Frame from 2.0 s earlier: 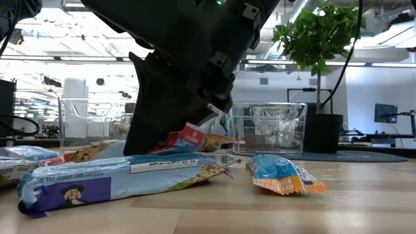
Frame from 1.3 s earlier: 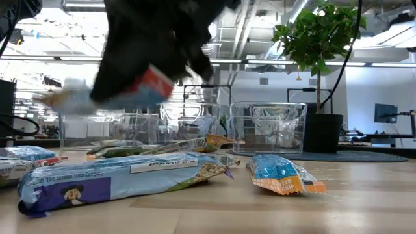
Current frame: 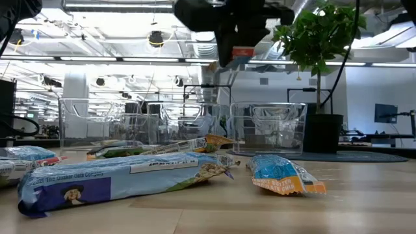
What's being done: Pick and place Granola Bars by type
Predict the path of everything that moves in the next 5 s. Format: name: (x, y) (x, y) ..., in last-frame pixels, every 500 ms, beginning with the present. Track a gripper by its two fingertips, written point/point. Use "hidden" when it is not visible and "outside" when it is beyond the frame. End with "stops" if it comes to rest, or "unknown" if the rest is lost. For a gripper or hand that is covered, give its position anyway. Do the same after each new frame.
blue granola bar with red end: (233, 60) (240, 68) (247, 76) (254, 83) (252, 92) (251, 100) (250, 108) (253, 130) (255, 146) stops
robot's right gripper: (224, 68)/(232, 67) (225, 74)/(233, 72) (244, 73)/(252, 72) (246, 89)/(254, 89) (240, 104)/(248, 103) (244, 107)/(252, 106) (243, 105)/(250, 105) (238, 104)/(254, 102) (216, 87)/(232, 85) (212, 48)/(230, 52) outside

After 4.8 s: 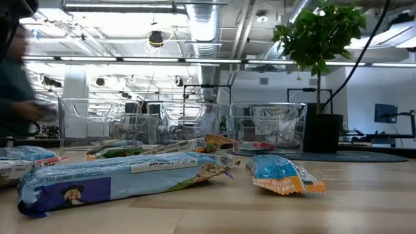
blue granola bar with red end: (23, 157) (23, 157) (23, 157) (37, 157) (109, 154) (151, 153) stops
green and blue granola bar: (125, 151) (125, 151) (125, 151) (125, 151) (128, 151) (130, 150) (130, 150) (130, 150) (131, 149) (133, 148) (135, 147)
granola bar with orange end: (188, 146) (188, 146) (188, 146) (188, 146) (196, 147) (200, 147) stops
granola bar with white label: (8, 171) (8, 171) (8, 171) (13, 170) (62, 161) (93, 156) stops
robot's left gripper: outside (17, 77)/outside (25, 106)/outside (6, 150)/outside (116, 144)/(99, 152) (106, 95)/(87, 97) (106, 100)/(99, 104) (122, 133)/(118, 139) (126, 149)/(120, 154) (124, 152)/(119, 155) (121, 149)/(116, 153)
robot's right gripper: outside outside outside (198, 3)/(216, 18) (188, 1)/(208, 17) (179, 22)/(202, 36) (182, 87)/(207, 93) (164, 72)/(188, 79) (159, 56)/(184, 66) (160, 53)/(185, 63) (160, 53)/(185, 63)

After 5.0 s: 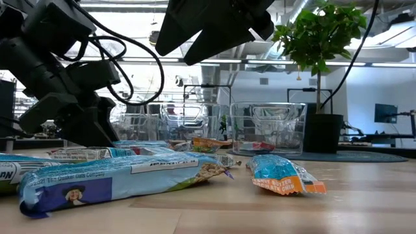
green and blue granola bar: (135, 147) (146, 121) (161, 73) (180, 77) (178, 102) (177, 139) stops
robot's left gripper: (121, 149)/(116, 153) (134, 127)/(130, 130) (158, 63)/(159, 63) (176, 80)/(180, 79) (189, 104)/(194, 103) (185, 101)/(191, 100) (141, 36)/(134, 26) (87, 30)/(69, 16) (70, 17)/outside (73, 15)/outside (63, 31)/(28, 11)
robot's right gripper: (160, 53)/(185, 63) (162, 49)/(186, 59) (164, 46)/(188, 57) (164, 47)/(188, 57) (169, 46)/(191, 57) (187, 60)/(208, 67) (209, 81)/(232, 88) (225, 105)/(259, 119) (242, 121)/(276, 132) (159, 85)/(189, 99) (158, 72)/(183, 90)

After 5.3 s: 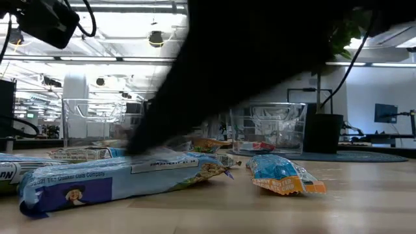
blue granola bar with red end: (152, 154) (152, 154) (152, 154) (152, 154) (152, 154) (152, 154) (152, 154) (152, 154) (155, 153) (159, 142) (159, 117)
blue and purple Quaker granola bar: (124, 180) (135, 175) (136, 174) (174, 168) stops
granola bar with orange end: (200, 147) (200, 147) (200, 147) (200, 147) (200, 147) (200, 147) (200, 147) (200, 147) (201, 147) (206, 147) (214, 148)
robot's left gripper: (55, 18)/outside (51, 11)/outside (35, 9)/outside (45, 27)/outside (48, 28)/(3, 5) (48, 28)/(4, 5) (48, 32)/(5, 11) stops
robot's right gripper: (126, 152)/(148, 138) (123, 137)/(144, 121) (141, 151)/(152, 130) (178, 100)/(195, 95) (151, 89)/(170, 93) (94, 86)/(117, 92) (106, 117)/(130, 120) (134, 134)/(155, 135) (132, 155)/(155, 156) (152, 167)/(169, 165) (154, 155)/(157, 154)

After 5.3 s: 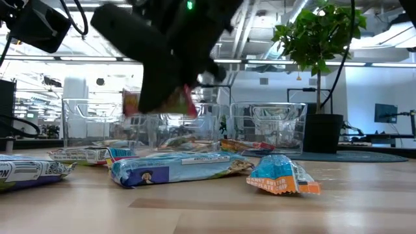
blue granola bar with red end: (159, 103) (237, 60) (237, 77) (245, 95) (247, 108) (251, 138) (252, 144) stops
blue and purple barcoded granola bar: (23, 172) (23, 172) (23, 172) (23, 172) (23, 172) (23, 172) (23, 172) (23, 172) (23, 172) (23, 171) (40, 166)
robot's left gripper: (48, 32)/(5, 11) (48, 33)/(5, 11) (50, 33)/(8, 12) (49, 41)/(8, 21) (50, 42)/(11, 22) (50, 42)/(11, 22) outside outside outside (33, 165)/outside (85, 162)/(66, 170)
robot's right gripper: (143, 113)/(147, 113) (225, 72)/(228, 71) (232, 92)/(235, 91) (242, 105)/(246, 103) (241, 106)/(247, 102) (232, 95)/(244, 88) (222, 17)/(234, 13) outside outside outside outside

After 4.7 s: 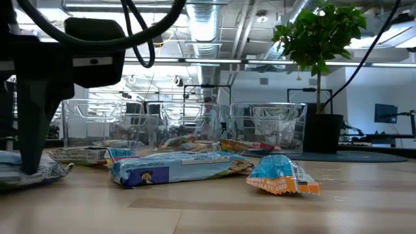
blue and purple barcoded granola bar: (23, 170) (51, 164) (101, 87) (129, 43) (128, 47) (137, 72) (130, 107) (123, 136) (123, 142) stops
robot's left gripper: (41, 170)/outside (80, 163)/(70, 168) (110, 91)/(104, 95) (130, 33)/(129, 36) (128, 45)/(128, 47) (141, 77)/(142, 78) (129, 104)/(131, 104) (127, 111)/(130, 113) (128, 88)/(130, 89) (107, 6)/outside outside
robot's right gripper: outside outside outside outside outside outside outside outside (228, 37)/(240, 36) (190, 93)/(203, 93) (192, 120)/(210, 121)

